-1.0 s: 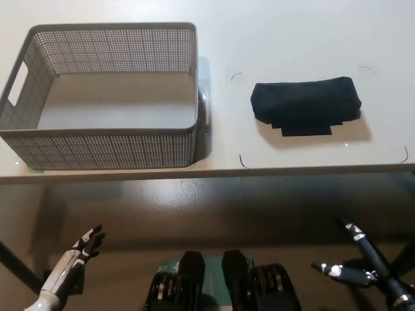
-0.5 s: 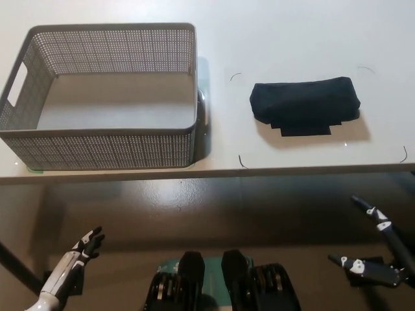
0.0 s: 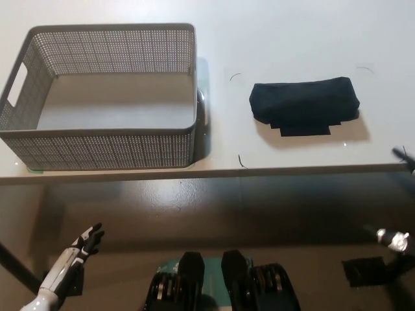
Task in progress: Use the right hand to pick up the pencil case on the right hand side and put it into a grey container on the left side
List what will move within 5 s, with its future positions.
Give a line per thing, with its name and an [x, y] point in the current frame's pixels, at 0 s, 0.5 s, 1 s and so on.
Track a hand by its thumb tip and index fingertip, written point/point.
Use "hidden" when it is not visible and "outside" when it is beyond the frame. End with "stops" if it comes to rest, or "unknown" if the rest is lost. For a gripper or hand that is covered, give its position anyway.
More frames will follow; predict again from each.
left robot hand: [84, 241]/[101, 224] [86, 240]/[103, 223] [87, 246]/[104, 229] [86, 253]/[104, 236] [87, 253]/[105, 236] [88, 253]/[106, 237] [89, 254]/[107, 238] [90, 256]/[108, 241] [90, 258]/[109, 243] stops
right robot hand: [365, 227]/[393, 150] [369, 148]/[397, 73] [334, 99]/[347, 38] [299, 95]/[307, 40] [282, 80]/[289, 31] [273, 87]/[281, 39] [267, 98]/[274, 52] [268, 119]/[276, 74] [271, 129]/[279, 88] [277, 123]/[281, 94] [282, 115]/[284, 91]

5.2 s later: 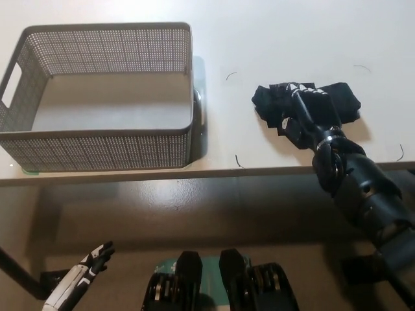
black fabric pencil case: [306, 105] [276, 82] [227, 35] [171, 13] [115, 14] [82, 44] [76, 91] [107, 116] [117, 116] stops
left robot hand: [93, 258]/[112, 242] [92, 259]/[112, 243] [92, 260]/[111, 245] [90, 262]/[110, 248] [91, 264]/[112, 250] [96, 262]/[117, 248] [100, 260]/[121, 246] [102, 259]/[124, 245] [102, 264]/[124, 251] [101, 269]/[123, 257] [99, 274]/[120, 262]
right robot hand: [283, 114]/[285, 89] [252, 78]/[248, 41] [204, 33]/[199, 1] [150, 11]/[142, 0] [92, 10]/[82, 0] [74, 36]/[66, 0] [87, 70]/[82, 3] [104, 84]/[104, 6] [166, 87]/[177, 6] [247, 93]/[277, 11] [305, 177]/[343, 112]

